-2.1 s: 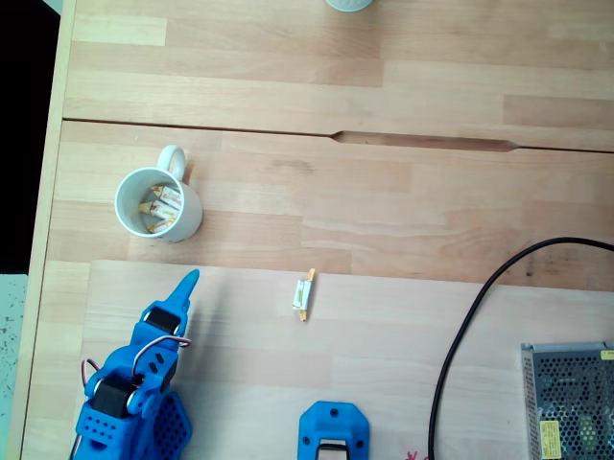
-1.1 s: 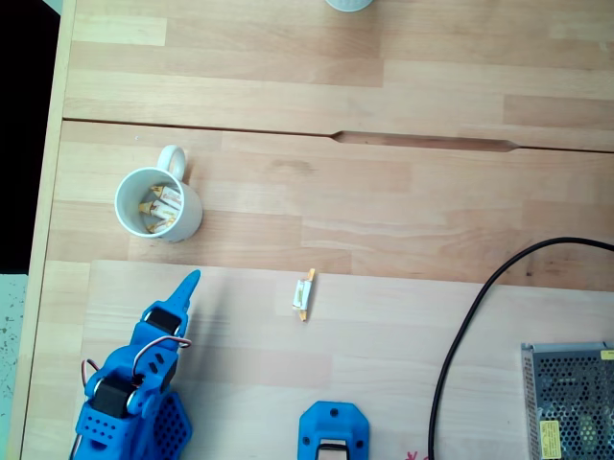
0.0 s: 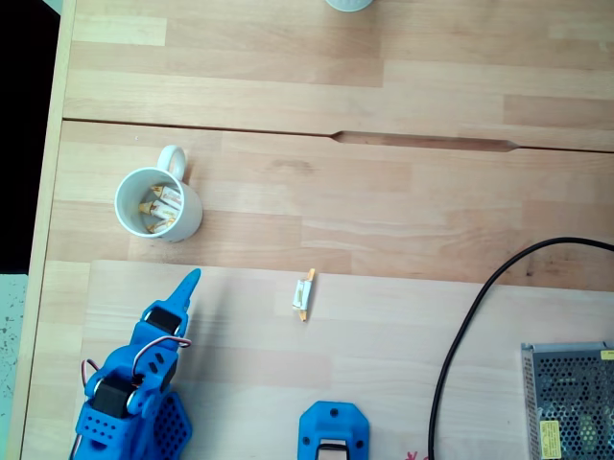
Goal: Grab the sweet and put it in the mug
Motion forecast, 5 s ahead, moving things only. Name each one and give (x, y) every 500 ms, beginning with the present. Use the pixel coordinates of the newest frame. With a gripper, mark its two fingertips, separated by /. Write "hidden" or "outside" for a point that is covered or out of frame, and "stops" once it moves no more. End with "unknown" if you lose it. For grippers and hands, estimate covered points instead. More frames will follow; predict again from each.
gripper: (192, 296)/(198, 276) (187, 286)/(191, 268) (174, 279)/(174, 265) (192, 299)/(192, 292) (231, 315)/(240, 307) (232, 316)/(241, 306) (240, 305)/(255, 291) (250, 308)/(269, 291) (285, 328)/(307, 319) (293, 337)/(318, 328) (275, 307)/(297, 293)

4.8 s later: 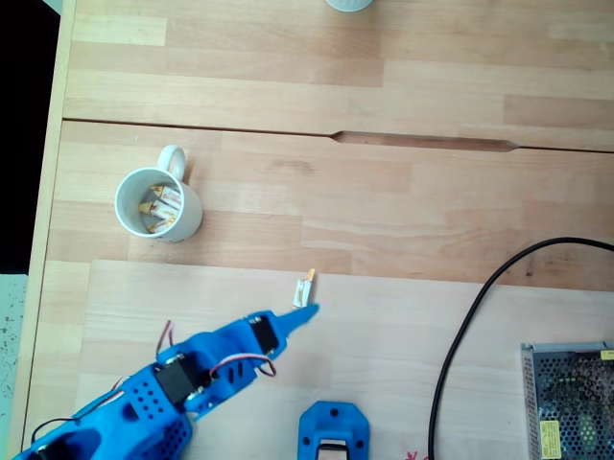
gripper: (284, 320)/(307, 308) (275, 306)/(297, 292) (293, 304)/(317, 290) (290, 308)/(314, 294) (288, 309)/(313, 295) (280, 316)/(305, 302) (283, 314)/(308, 300) (287, 312)/(312, 298) (311, 315)/(337, 304) (312, 314)/(338, 301) (312, 311)/(329, 287)

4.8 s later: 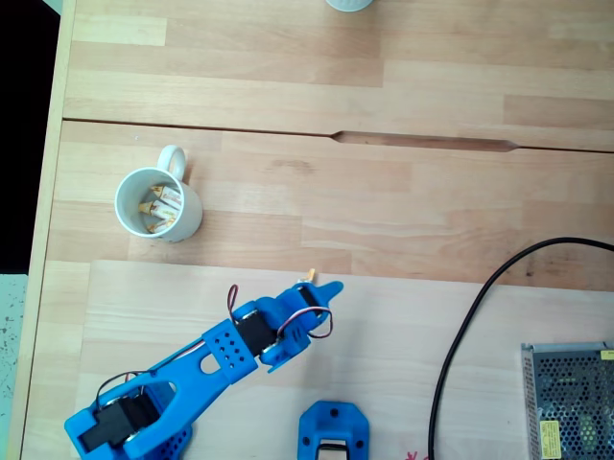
gripper: (311, 310)/(333, 291) (313, 311)/(325, 284) (309, 314)/(321, 287) (306, 310)/(334, 301) (305, 309)/(334, 307) (308, 304)/(337, 302) (298, 279)/(326, 272) (289, 287)/(318, 283) (302, 299)/(331, 302) (302, 299)/(331, 303) (296, 292)/(325, 293)

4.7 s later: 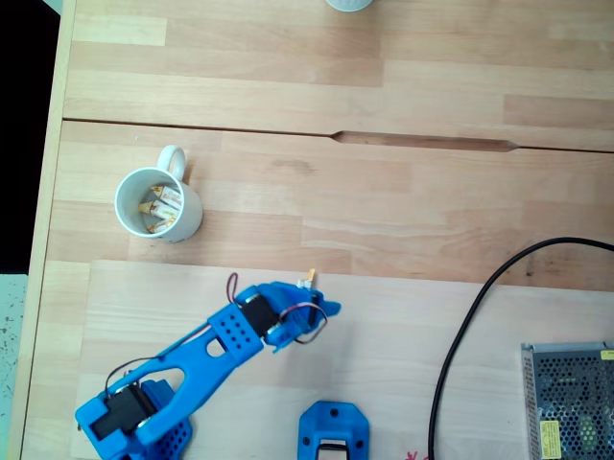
gripper: (300, 297)/(329, 300) (296, 291)/(324, 292) (296, 291)/(324, 290) (296, 291)/(324, 291) (284, 301)/(313, 301) (285, 301)/(313, 300) (285, 301)/(287, 301) (286, 300)/(315, 299) (284, 302)/(316, 301) (293, 294)/(326, 293) (293, 295)/(304, 294)

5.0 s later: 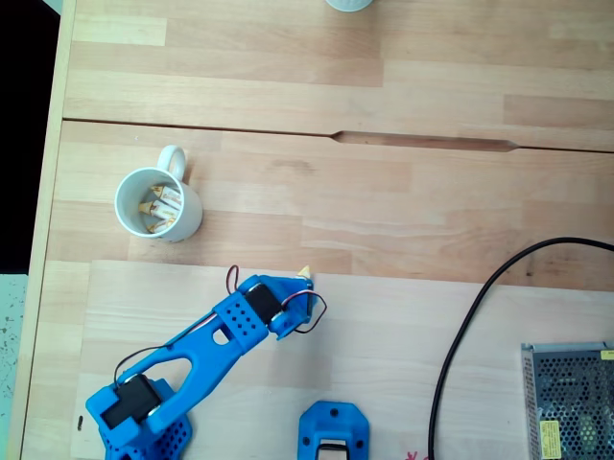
white and gold wrapped sweet: (297, 289) (296, 287) (295, 286) (296, 286) (297, 285) (292, 284) (298, 278) (309, 265) (273, 227) (223, 196) (149, 176)
gripper: (293, 295)/(304, 294) (294, 293)/(297, 293) (294, 294)/(322, 293) (292, 297)/(322, 295) (292, 297)/(318, 295) (291, 297)/(296, 296) (299, 291)/(303, 290) (310, 276)/(315, 276) (277, 239)/(281, 238) (229, 208)/(233, 205) (160, 186)/(162, 182)

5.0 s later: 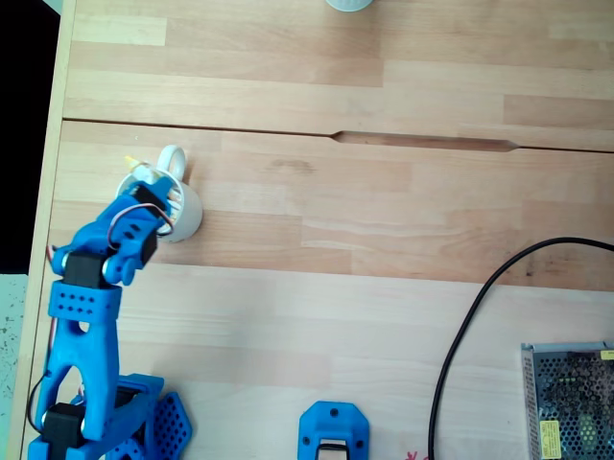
white and gold wrapped sweet: (149, 176) (147, 198) (147, 206) (157, 203) (163, 200) stops
gripper: (160, 186)/(162, 182) (156, 214)/(159, 210) (157, 220)/(160, 217) (158, 222)/(176, 198) (158, 221)/(180, 193) (187, 218)/(213, 194) (226, 246)/(254, 227) (203, 308)/(233, 289) (195, 308)/(221, 292) (165, 305)/(175, 290) (180, 309)/(184, 285)

